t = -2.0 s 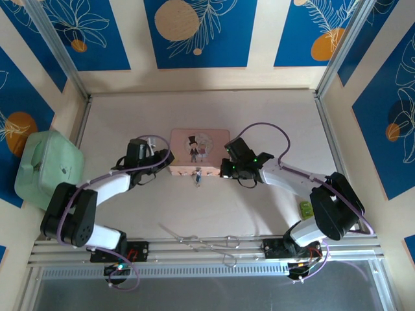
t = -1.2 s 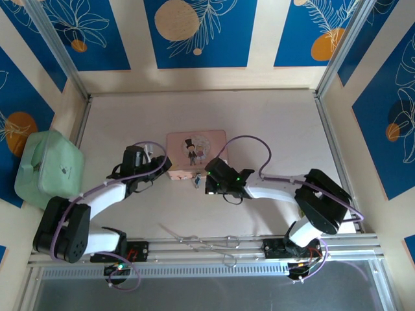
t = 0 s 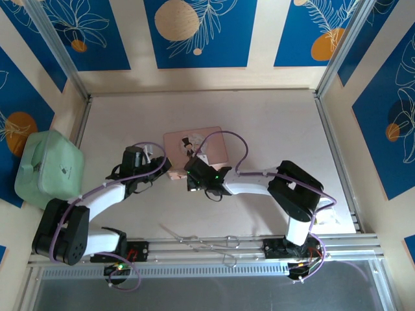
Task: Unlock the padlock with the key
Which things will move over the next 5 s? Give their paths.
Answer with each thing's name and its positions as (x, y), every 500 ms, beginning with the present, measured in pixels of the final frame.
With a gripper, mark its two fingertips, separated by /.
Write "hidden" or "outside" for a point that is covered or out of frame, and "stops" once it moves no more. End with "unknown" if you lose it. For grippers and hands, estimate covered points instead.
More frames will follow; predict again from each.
robot's left gripper: (165, 168)/(170, 164) (165, 168)/(170, 164) (165, 168)/(170, 164) (165, 167)/(172, 163) (165, 168)/(173, 163) (156, 168)/(170, 161) (163, 174)/(174, 167) stops
robot's right gripper: (194, 178)/(195, 178) (193, 177)/(194, 177) (193, 176)/(197, 175) (208, 174)/(220, 172) (205, 175)/(216, 175) (205, 178)/(215, 178) (203, 174)/(213, 175) (207, 175)/(213, 177) (201, 176)/(202, 176) (197, 172)/(197, 172) (194, 172)/(200, 171)

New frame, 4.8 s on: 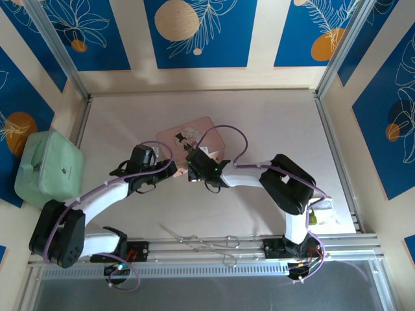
small blue padlock: hidden (197, 168) (197, 168) (197, 168) (192, 171) (189, 173) (189, 174) hidden hidden hidden hidden
small silver key: hidden (191, 173) (191, 173) (191, 173) (186, 175) (183, 176) (182, 176) hidden hidden hidden hidden
robot's left gripper: (164, 174)/(174, 168) (164, 173)/(174, 168) (161, 169)/(175, 162) (159, 166)/(176, 157) (161, 164)/(174, 157) stops
robot's right gripper: (195, 169)/(195, 169) (213, 150)/(225, 150) (221, 137)/(231, 138) (221, 142)/(226, 143) (223, 151)/(224, 151) (216, 163)/(223, 162) (201, 184)/(213, 179) (185, 180)/(196, 176) (184, 178)/(196, 174) (188, 177)/(198, 174) (188, 176)/(197, 174)

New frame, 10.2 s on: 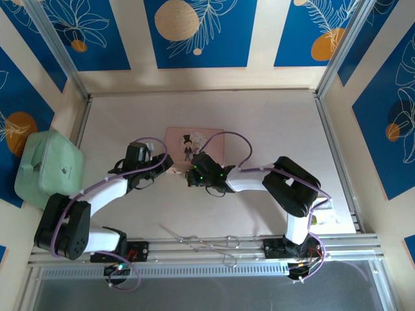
small blue padlock: (188, 174) (188, 176) (188, 178) (189, 178) (189, 178) (189, 178) (190, 177) (190, 176) (196, 178) (208, 185) (219, 197)
small silver key: (183, 176) (183, 178) (184, 179) (184, 179) (185, 179) (185, 179) (186, 179) (187, 178) (193, 179) (204, 188) (215, 200)
robot's left gripper: (164, 168)/(172, 162) (164, 168)/(172, 162) (164, 168)/(172, 162) (165, 169)/(171, 163) (166, 170)/(172, 165) (165, 180)/(172, 174) (161, 177)/(173, 168) (164, 168)/(175, 161) (165, 169)/(174, 162) stops
robot's right gripper: (191, 177)/(191, 177) (191, 178)/(191, 178) (193, 178)/(193, 178) (193, 178)/(193, 178) (195, 177)/(195, 177) (195, 177)/(195, 177) (195, 177)/(195, 177) (196, 176)/(196, 176) (200, 176)/(200, 176) (211, 183)/(211, 183) (227, 194)/(227, 194)

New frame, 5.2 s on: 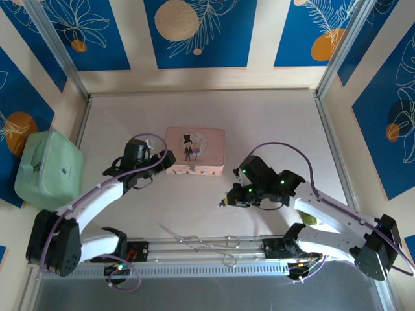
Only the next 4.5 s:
small blue padlock: (223, 203) (218, 204) (213, 205) (208, 205) stops
small silver key: (219, 205) (214, 207) (209, 208) (205, 209) (204, 209) (206, 210) stops
robot's left gripper: (160, 166)/(174, 158) (160, 163)/(176, 156) (167, 162)/(180, 155) (167, 163)/(180, 156) (157, 162)/(171, 155) (154, 164)/(169, 157) (160, 143)/(179, 143) (137, 148)/(161, 147) (116, 148)/(140, 147) (123, 148)/(145, 150)
robot's right gripper: (229, 202)/(229, 202) (223, 212)/(223, 212) (215, 201)/(215, 201) (213, 205)/(213, 205) (210, 204)/(212, 204) (210, 199)/(220, 199) (219, 169)/(235, 166) (259, 171)/(283, 174) (285, 160)/(309, 168) (270, 149)/(291, 152)

